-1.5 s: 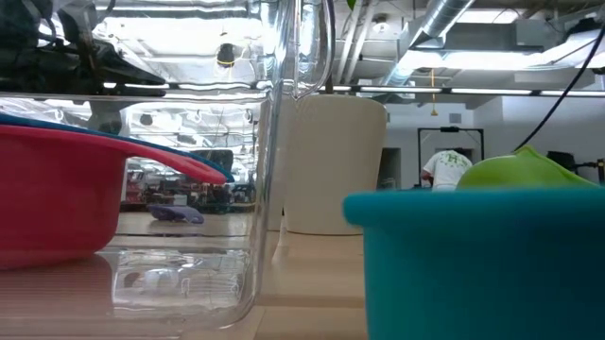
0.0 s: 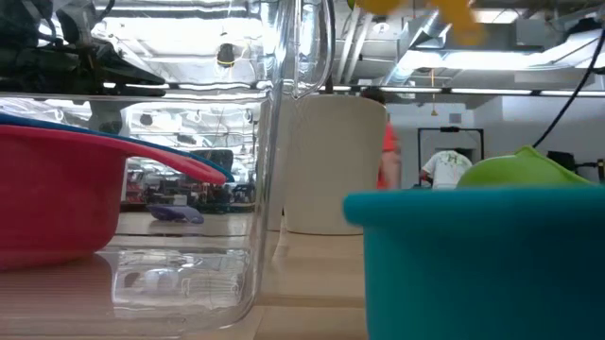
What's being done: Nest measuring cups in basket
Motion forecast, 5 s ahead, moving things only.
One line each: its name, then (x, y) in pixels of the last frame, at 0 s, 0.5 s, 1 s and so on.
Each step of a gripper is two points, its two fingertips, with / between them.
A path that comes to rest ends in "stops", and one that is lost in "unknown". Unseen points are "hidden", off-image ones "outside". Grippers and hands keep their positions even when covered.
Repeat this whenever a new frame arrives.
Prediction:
yellow measuring cup: (406, 0) (331, 0) (255, 0) (182, 0) (129, 3) (90, 21) (70, 51) (56, 68) (55, 71) stops
robot's right gripper: outside outside outside outside outside outside outside outside/(22, 46) outside/(42, 60) outside/(51, 75) outside/(54, 79)

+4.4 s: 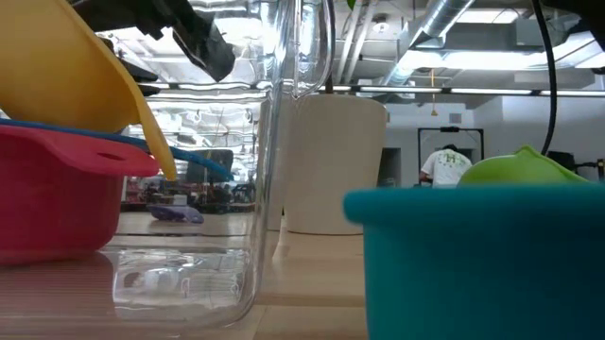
yellow measuring cup: (55, 74) (55, 74) (55, 76) (55, 77) (56, 79) (54, 125) (52, 156) stops
robot's right gripper: outside/(52, 74) outside/(52, 77) outside/(53, 82) outside/(43, 79) outside/(54, 87) outside/(65, 87) outside outside outside outside outside

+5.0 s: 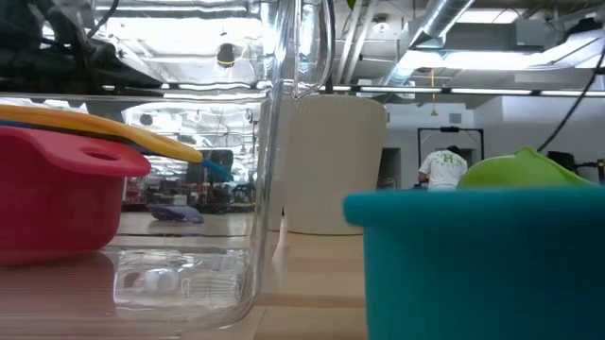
green measuring cup: (525, 200) (525, 200) (525, 200) (525, 200) (525, 200) (525, 200) (525, 200) (525, 200) (525, 200) (525, 200) (512, 199)
robot's right gripper: outside (493, 76)/(506, 81) (487, 97)/(497, 102) (495, 118)/(505, 128) (459, 92)/(462, 103) (446, 106)/(451, 115) (446, 113)/(452, 121) (446, 110)/(451, 120) (489, 108)/(489, 125) (522, 121)/(518, 157) (514, 146)/(511, 180)

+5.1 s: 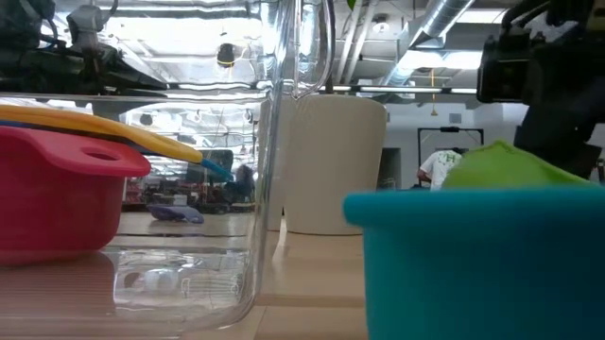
green measuring cup: (509, 198) hidden hidden (437, 212) (416, 203) (388, 230) (378, 230) stops
robot's right gripper: (512, 149)/(507, 185) (489, 151)/(489, 190) (448, 144)/(453, 182) (397, 163)/(403, 197) (351, 134)/(361, 171) (375, 175)/(382, 201) (424, 184)/(421, 212) (381, 163)/(383, 193) (372, 159)/(374, 187) outside outside

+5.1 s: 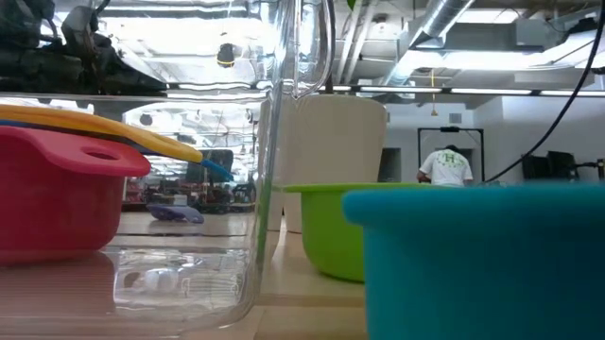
green measuring cup: (378, 230) (378, 230) (378, 230) (378, 230) (378, 230) (378, 230) (378, 230) (378, 230) (386, 220) (405, 196) (416, 181)
robot's right gripper: outside (356, 79)/(365, 98) (370, 139)/(378, 144) (371, 136)/(378, 141) (388, 160)/(396, 163) (407, 177)/(414, 178) (396, 175)/(412, 176) (384, 201)/(400, 198) (364, 224)/(382, 220) (376, 236)/(377, 236) (421, 160)/(422, 160)

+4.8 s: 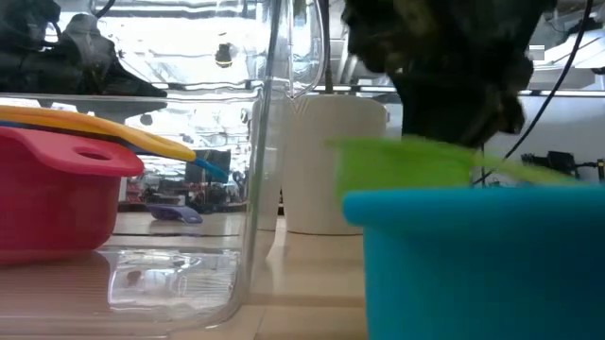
green measuring cup: (416, 181) hidden hidden hidden (74, 0) (67, 2) (60, 13) (51, 30) (40, 58) (20, 104) (9, 127)
robot's right gripper: (406, 202)/(408, 202) (362, 49)/(363, 51) outside outside (86, 18)/(89, 21) (111, 59)/(116, 62) (112, 72)/(122, 78) (100, 63)/(129, 83) (101, 65)/(143, 94) (121, 87)/(168, 116) outside

